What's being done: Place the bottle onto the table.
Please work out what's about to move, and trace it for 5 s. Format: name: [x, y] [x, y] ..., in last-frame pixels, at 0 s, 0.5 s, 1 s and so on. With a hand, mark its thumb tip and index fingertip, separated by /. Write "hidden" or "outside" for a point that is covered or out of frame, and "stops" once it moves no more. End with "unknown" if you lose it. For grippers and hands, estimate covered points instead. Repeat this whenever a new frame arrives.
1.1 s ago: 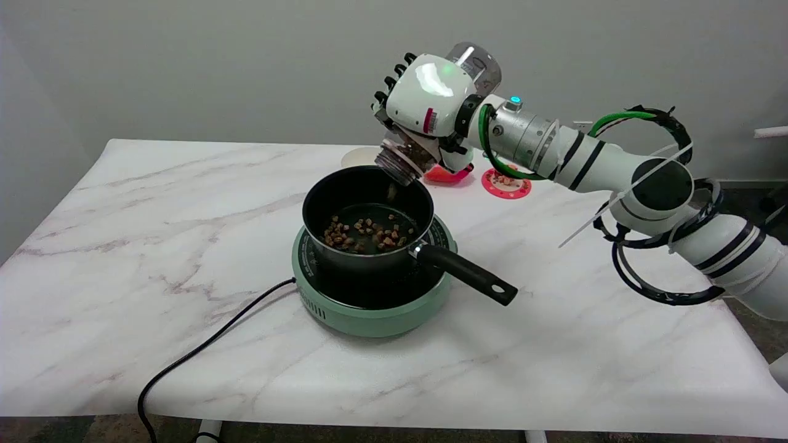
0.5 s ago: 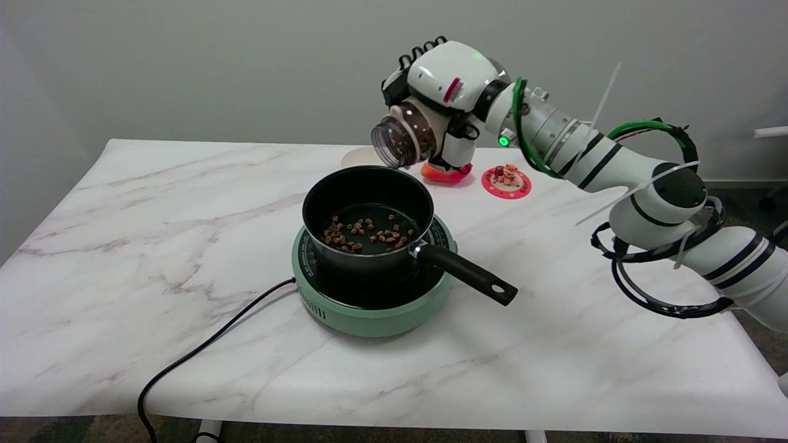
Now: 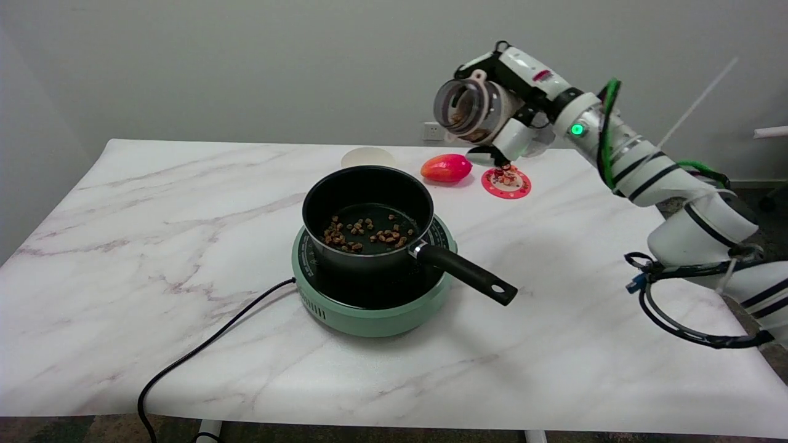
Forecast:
clear bottle with beige band: [496, 119] [543, 140] [575, 161] [585, 177] [564, 182] [548, 190] [543, 196] [545, 200] [548, 204] stops
white five-fingered robot hand: [470, 156]/[461, 86] [508, 170]/[522, 116] [545, 180]/[549, 133] [557, 187]/[564, 148] [539, 188]/[545, 153] [524, 194]/[532, 160] [520, 199]/[527, 165] [527, 205]/[527, 163] [535, 212]/[528, 160] [545, 215]/[532, 157] [559, 214]/[540, 153]

